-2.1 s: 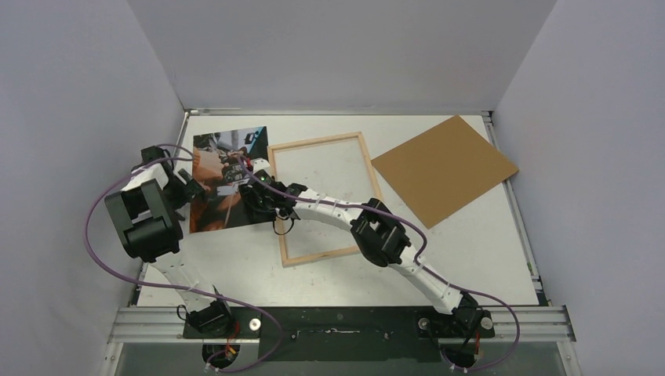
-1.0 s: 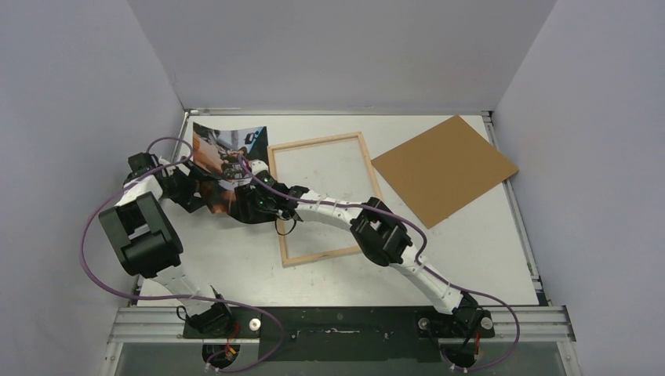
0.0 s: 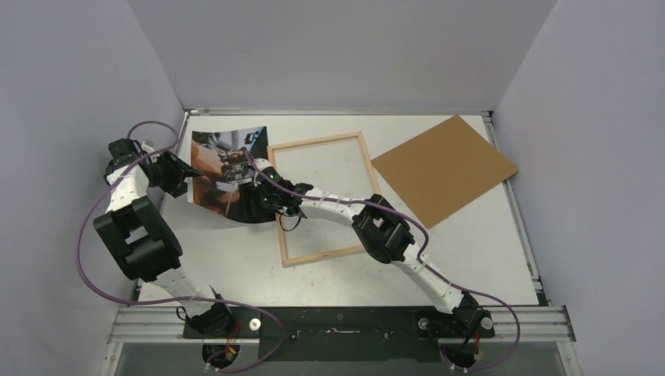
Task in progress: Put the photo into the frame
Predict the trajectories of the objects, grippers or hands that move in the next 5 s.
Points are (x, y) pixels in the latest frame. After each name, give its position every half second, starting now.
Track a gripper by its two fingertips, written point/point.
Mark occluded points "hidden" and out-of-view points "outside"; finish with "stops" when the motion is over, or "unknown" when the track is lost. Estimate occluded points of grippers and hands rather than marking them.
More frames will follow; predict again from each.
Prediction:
printed photo with white back: (231, 175) (233, 175) (224, 163) (195, 152) (195, 149) (205, 158) (206, 159) (210, 160) (240, 152) (279, 140) (319, 127)
robot's left gripper: (198, 185)/(203, 175) (204, 190)/(205, 188) (191, 177)/(191, 177) (172, 144)/(172, 144) (185, 130)/(185, 130) (204, 149)/(204, 149) (203, 151)/(203, 151) (196, 155)/(212, 136) (193, 139)/(211, 117) (199, 143)/(217, 121) (200, 146)/(218, 125)
robot's right gripper: (241, 213)/(256, 208) (242, 213)/(257, 208) (248, 211)/(264, 205) (241, 186)/(261, 174) (221, 187)/(238, 168) (228, 196)/(241, 179) (229, 190)/(236, 183) (239, 179)/(239, 179) (273, 143)/(273, 143) (313, 125)/(313, 125) (331, 136)/(331, 136)

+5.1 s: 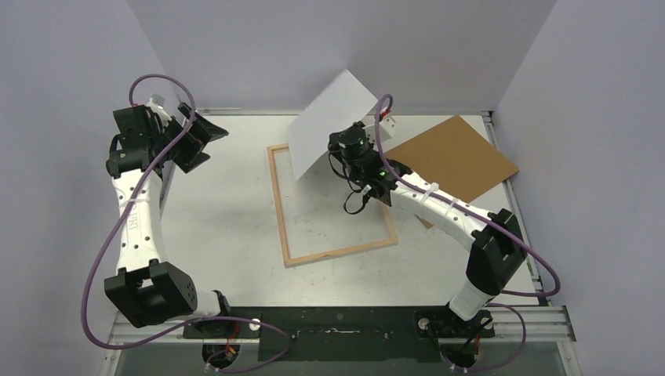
printed photo with white back: (330, 124) (326, 130) (323, 140) (329, 163) (336, 177) (335, 183) (335, 185) (333, 186) stops
robot's left gripper: (211, 155)/(226, 133) (254, 155)/(259, 129) (268, 155)/(268, 133) (263, 178)/(266, 159) (262, 195)/(269, 179) (263, 194)/(270, 182) (263, 194)/(270, 182) (268, 193)/(275, 181) stops
robot's right gripper: (332, 136)/(332, 136) (334, 127)/(334, 127) (335, 131)/(335, 131) (348, 166)/(348, 166) (359, 197)/(359, 197) (353, 211)/(353, 211) (354, 214)/(354, 214) (352, 219)/(352, 219) (351, 222)/(351, 223) (348, 216)/(349, 216) (340, 214)/(341, 217)

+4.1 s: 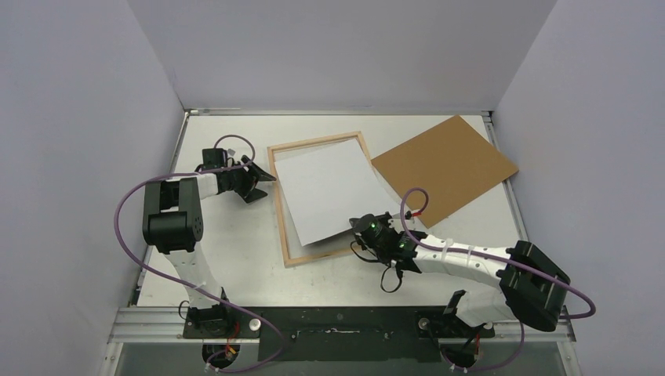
robot's left gripper: (268, 193)/(275, 180) (268, 193)/(275, 180) (269, 193)/(275, 180) (268, 193)/(275, 180) (267, 193)/(275, 179) (262, 195)/(272, 181) (262, 204)/(274, 189) (268, 211)/(279, 197) stops
robot's right gripper: (352, 221)/(352, 221) (346, 215)/(346, 216) (338, 212)/(339, 216) (333, 212)/(334, 219) (341, 212)/(347, 233) (382, 197)/(395, 219) (377, 187)/(400, 194) (376, 217)/(396, 217) (380, 224)/(391, 223) (381, 226)/(389, 225) (380, 223)/(394, 221)

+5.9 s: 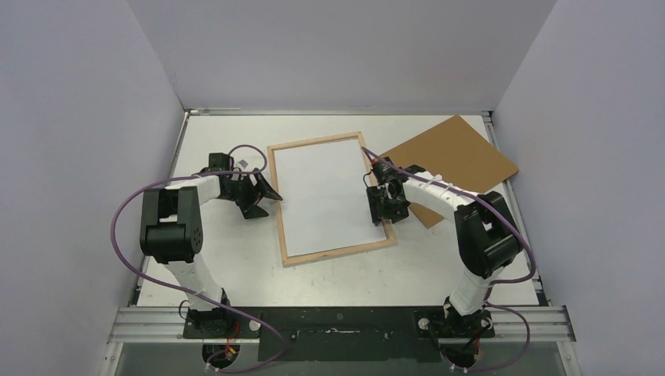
printed photo with white back: (326, 195) (326, 195) (325, 195) (323, 195) (320, 195) (316, 196) (311, 196) (299, 197) (290, 198) stops
wooden picture frame: (326, 195) (326, 195) (325, 195) (323, 195) (320, 195) (316, 196) (311, 196) (299, 197) (290, 198) stops
robot's left gripper: (270, 214)/(282, 201) (270, 214)/(282, 201) (270, 215)/(282, 202) (266, 216)/(280, 203) (253, 206)/(267, 193) (252, 198)/(267, 186) (248, 195)/(268, 180) (250, 187)/(269, 174) (255, 192)/(272, 179) (261, 200)/(279, 186) (264, 199)/(282, 185)
robot's right gripper: (377, 224)/(391, 222) (374, 227)/(387, 224) (378, 228)/(387, 226) (374, 229)/(384, 227) (365, 218)/(380, 216) (382, 190)/(399, 192) (375, 193)/(385, 194) (347, 198)/(361, 198) (366, 158)/(387, 161) (368, 151)/(390, 155) (378, 162)/(391, 165)

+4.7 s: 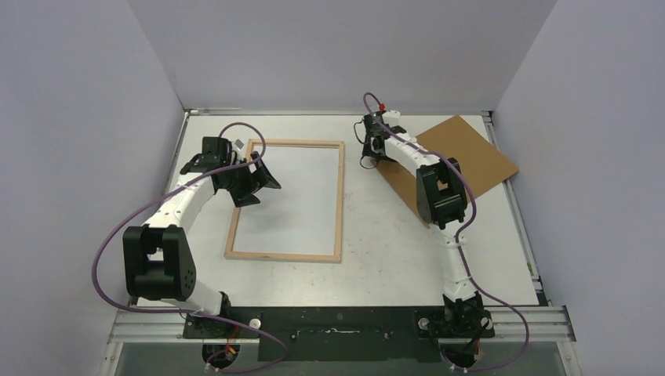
brown backing board: (445, 169) (445, 178) (413, 195) (410, 196) (410, 196) (410, 196) (411, 196) (413, 197) (412, 195) (397, 193) (380, 194)
robot's left gripper: (262, 201)/(279, 187) (268, 196)/(285, 183) (283, 193)/(301, 182) (310, 183)/(326, 175) (346, 179)/(364, 178) (350, 192)/(367, 192) (355, 194)/(369, 193) (359, 195)/(369, 194) (366, 190)/(375, 189) (349, 193)/(358, 192) (330, 196)/(341, 194)
robot's right gripper: (374, 154)/(391, 158) (378, 173)/(390, 176) (348, 206)/(362, 206) (399, 170)/(416, 178) (447, 217)/(462, 231) (443, 231)/(458, 245) (432, 223)/(446, 236) (432, 221)/(444, 234) (436, 226)/(450, 238) (420, 224)/(434, 234) (405, 221)/(420, 230)

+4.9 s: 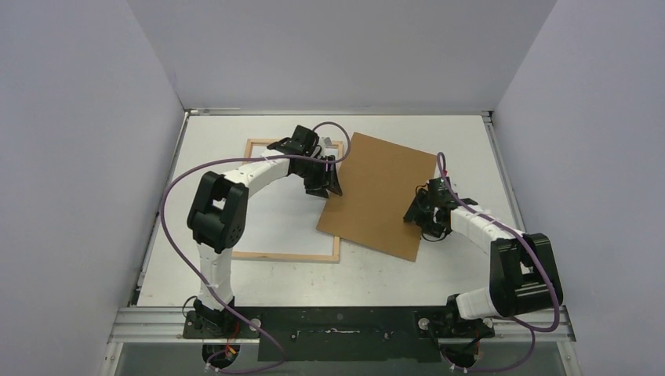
brown backing board: (380, 194) (380, 193) (380, 193) (380, 194) (383, 192) (386, 189) (384, 186) (382, 183) (370, 167) (364, 159) (360, 157)
robot's left gripper: (331, 197)/(341, 194) (317, 202)/(332, 200) (320, 214)/(332, 212) (323, 218)/(334, 215) (325, 215)/(332, 211) (331, 206)/(335, 203) (340, 203)/(342, 199) (342, 199)/(342, 199) (331, 176)/(331, 176) (330, 165)/(330, 165) (327, 161)/(327, 161)
robot's right gripper: (406, 221)/(420, 230) (406, 221)/(421, 230) (406, 220)/(421, 230) (406, 220)/(421, 230) (406, 220)/(421, 230) (408, 222)/(423, 232) (407, 221)/(421, 231) (403, 221)/(418, 231) (411, 176)/(437, 183) (348, 207)/(371, 188) (355, 202)/(371, 182)

